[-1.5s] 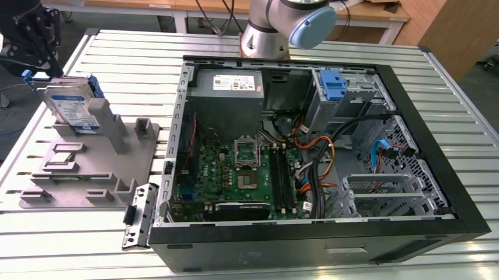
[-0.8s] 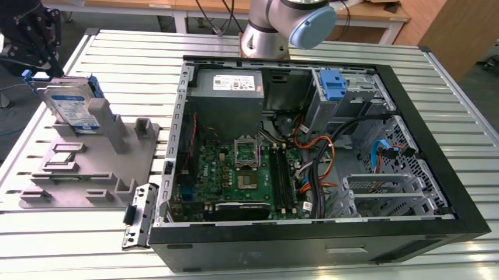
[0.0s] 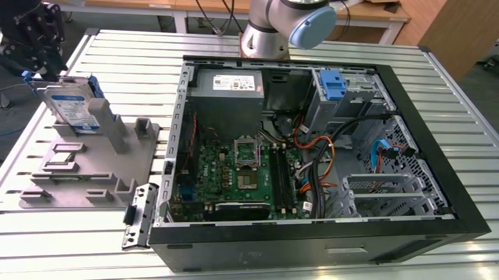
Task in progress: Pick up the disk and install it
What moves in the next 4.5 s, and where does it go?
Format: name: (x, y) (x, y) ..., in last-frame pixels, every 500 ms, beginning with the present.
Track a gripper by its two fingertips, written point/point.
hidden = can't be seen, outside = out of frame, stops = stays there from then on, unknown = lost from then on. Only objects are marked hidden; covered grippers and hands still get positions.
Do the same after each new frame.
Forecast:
black two-finger gripper: (55, 82)/(66, 70) (55, 85)/(67, 71) (56, 87)/(69, 72) (57, 90)/(70, 72) (59, 92)/(71, 74) (60, 95)/(71, 75) (62, 97)/(72, 76) stops

